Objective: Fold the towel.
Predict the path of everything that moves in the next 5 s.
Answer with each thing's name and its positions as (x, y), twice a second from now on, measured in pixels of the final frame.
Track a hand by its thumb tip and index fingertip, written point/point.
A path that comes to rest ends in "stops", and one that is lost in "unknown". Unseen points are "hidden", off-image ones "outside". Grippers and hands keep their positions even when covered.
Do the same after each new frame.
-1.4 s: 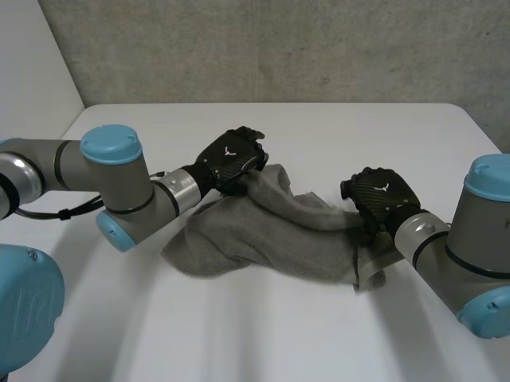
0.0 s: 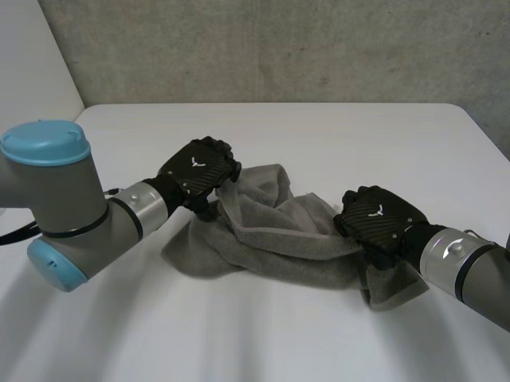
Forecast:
grey towel: (287, 237) (287, 238) (288, 235) (267, 166) (260, 162) (251, 186) (249, 194) stops
left robot hand: (213, 216)/(236, 175) (215, 213)/(242, 175) (214, 185)/(229, 166) (145, 107)/(155, 89) (164, 169)/(178, 141) (160, 223)/(177, 190) (180, 228)/(194, 193) (182, 251)/(196, 217) (190, 239)/(199, 209) (197, 238)/(206, 211) (180, 218)/(183, 189)
right robot hand: (369, 256)/(340, 229) (367, 261)/(337, 235) (371, 241)/(346, 215) (371, 103)/(355, 80) (373, 163)/(357, 136) (364, 218)/(350, 194) (376, 228)/(363, 205) (384, 220)/(374, 199) (382, 223)/(371, 201) (381, 225)/(370, 204) (386, 224)/(376, 203)

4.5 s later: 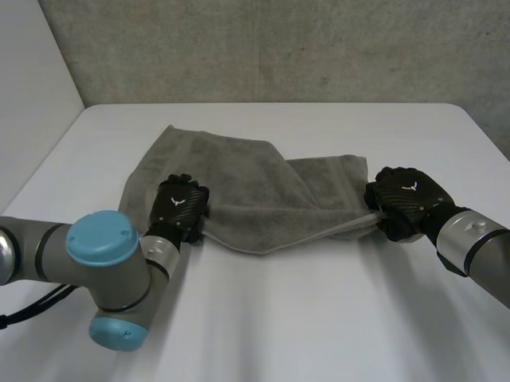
grey towel: (249, 194) (249, 194) (249, 194) (249, 194) (249, 196) (257, 191) (267, 205) (272, 230) (270, 239) stops
left robot hand: (197, 238)/(206, 211) (180, 218)/(183, 189) (196, 247)/(206, 213) (203, 232)/(211, 203) (210, 240)/(218, 210) (187, 216)/(197, 188) (163, 213)/(174, 192) (155, 230)/(168, 214) (180, 225)/(195, 206) (195, 248)/(211, 216) (175, 271)/(184, 228)
right robot hand: (381, 225)/(370, 204) (386, 224)/(376, 203) (384, 226)/(373, 205) (384, 228)/(373, 207) (384, 228)/(373, 208) (397, 221)/(384, 199) (411, 221)/(393, 200) (412, 227)/(389, 207) (391, 222)/(371, 203) (401, 227)/(380, 207) (400, 235)/(381, 215)

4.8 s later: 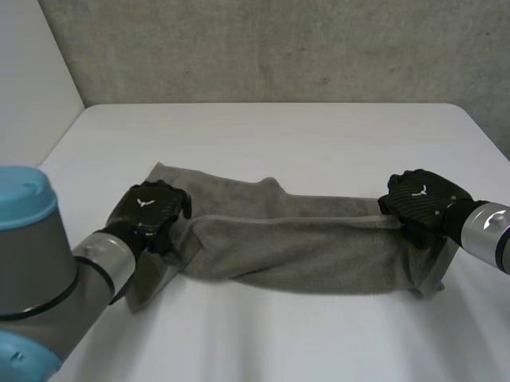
grey towel: (273, 239) (273, 241) (273, 241) (280, 221) (271, 84) (274, 162) (279, 201) (286, 214) stops
left robot hand: (176, 261)/(187, 215) (172, 285)/(180, 247) (177, 264)/(182, 237) (120, 199)/(128, 174) (112, 36)/(121, 12) (138, 153)/(151, 131) (142, 201)/(155, 181) (130, 202)/(143, 185) (143, 197)/(155, 179) (162, 191)/(174, 171) (174, 189)/(188, 159)
right robot hand: (403, 230)/(384, 211) (396, 243)/(375, 222) (396, 244)/(376, 224) (428, 213)/(408, 190) (462, 4)/(442, 0) (417, 161)/(397, 144) (420, 215)/(401, 193) (457, 202)/(436, 179) (443, 197)/(422, 174) (417, 195)/(396, 172) (404, 193)/(375, 157)

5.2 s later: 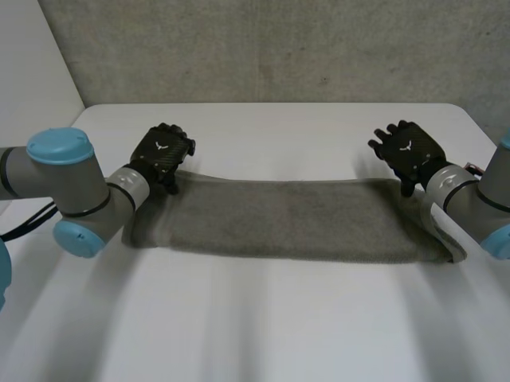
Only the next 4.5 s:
grey towel: (287, 218) (287, 218) (288, 218) (290, 218) (292, 218) (342, 219) (301, 212) (291, 220) stops
left robot hand: (175, 191)/(191, 153) (167, 189)/(182, 143) (175, 229)/(190, 178) (174, 231)/(188, 180) (173, 232)/(186, 182) (169, 231)/(183, 180) (162, 226)/(174, 175) (174, 209)/(185, 157) (225, 188)/(235, 137) (237, 234)/(248, 200)
right robot hand: (406, 193)/(371, 143) (431, 197)/(399, 131) (445, 286)/(412, 247) (452, 271)/(424, 238) (458, 255)/(437, 228) outside (241, 193)/(229, 174) (255, 241)/(229, 211) (370, 243)/(335, 186) (375, 273)/(351, 229)

